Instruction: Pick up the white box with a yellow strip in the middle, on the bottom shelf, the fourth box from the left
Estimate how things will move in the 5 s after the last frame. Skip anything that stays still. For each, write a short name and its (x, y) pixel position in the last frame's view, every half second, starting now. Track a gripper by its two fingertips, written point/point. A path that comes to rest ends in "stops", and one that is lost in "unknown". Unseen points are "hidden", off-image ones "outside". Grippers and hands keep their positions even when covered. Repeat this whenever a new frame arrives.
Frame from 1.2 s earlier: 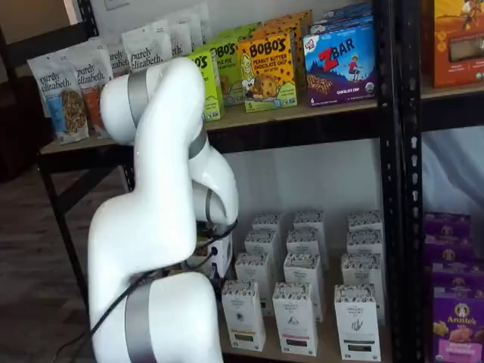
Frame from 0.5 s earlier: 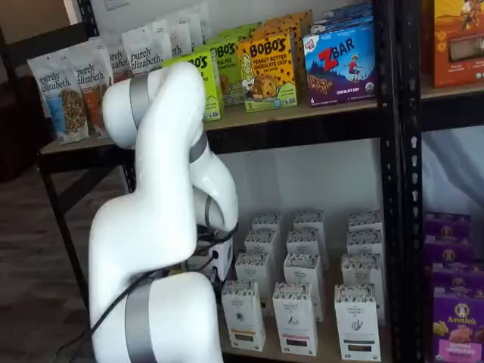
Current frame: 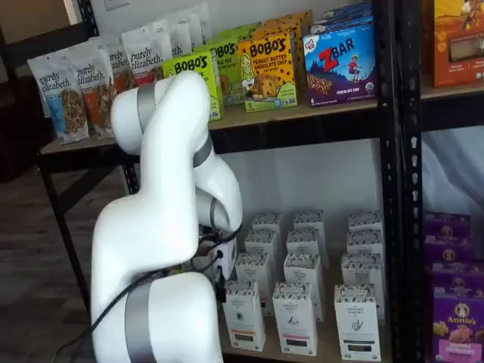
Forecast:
gripper: (222, 293)/(230, 271) (224, 292)/(231, 271) (226, 291)/(234, 270) (230, 292)/(238, 271) (234, 294)/(241, 273) (235, 292)/(242, 271) (236, 290)/(243, 269) (238, 294)/(245, 273) (238, 300)/(245, 279) stops

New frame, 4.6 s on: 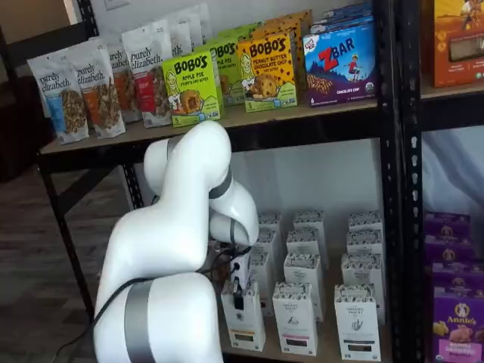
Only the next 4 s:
white box with yellow strip: (244, 315) (244, 316) (243, 316) (242, 316) (242, 318) (241, 320) (240, 322) (237, 327) (235, 330)
gripper: (240, 299)/(245, 282) (240, 299)/(245, 282) (238, 299)/(244, 282) (238, 298)/(242, 285) (238, 299)/(242, 285) (236, 301)/(241, 288) (233, 301)/(238, 287) (228, 304)/(233, 289) (225, 307)/(231, 291)

